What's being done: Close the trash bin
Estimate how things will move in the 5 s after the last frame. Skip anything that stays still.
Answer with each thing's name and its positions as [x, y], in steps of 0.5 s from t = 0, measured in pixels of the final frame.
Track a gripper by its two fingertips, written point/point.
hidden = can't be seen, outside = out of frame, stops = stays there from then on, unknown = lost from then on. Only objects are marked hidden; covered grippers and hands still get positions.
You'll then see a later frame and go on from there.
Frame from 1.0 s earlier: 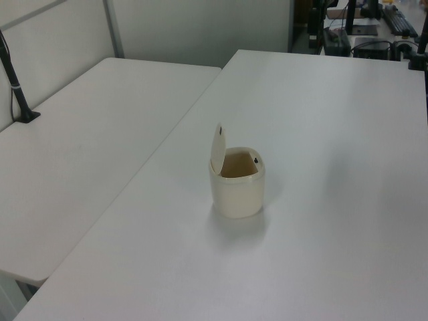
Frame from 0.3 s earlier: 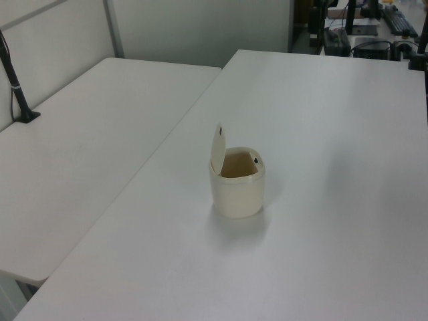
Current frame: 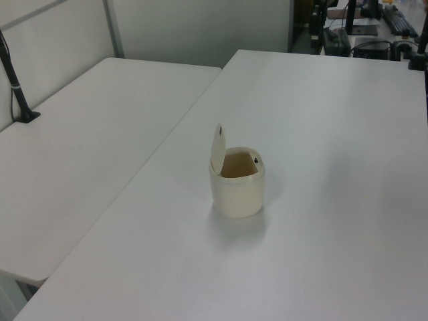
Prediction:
cream trash bin lid: [218, 149] [218, 149] [218, 149] [218, 149] [218, 149] [221, 150] [231, 154] [235, 162] stops
gripper: [321, 40]/[317, 48] [312, 45]/[312, 45] [267, 67]/[267, 67] [227, 90]/[227, 90] [208, 123]/[208, 124] [218, 132]/[218, 132] [238, 137]/[238, 137] [244, 154]/[244, 154] [243, 154]/[243, 154] [268, 98]/[268, 99] [300, 58]/[300, 58]

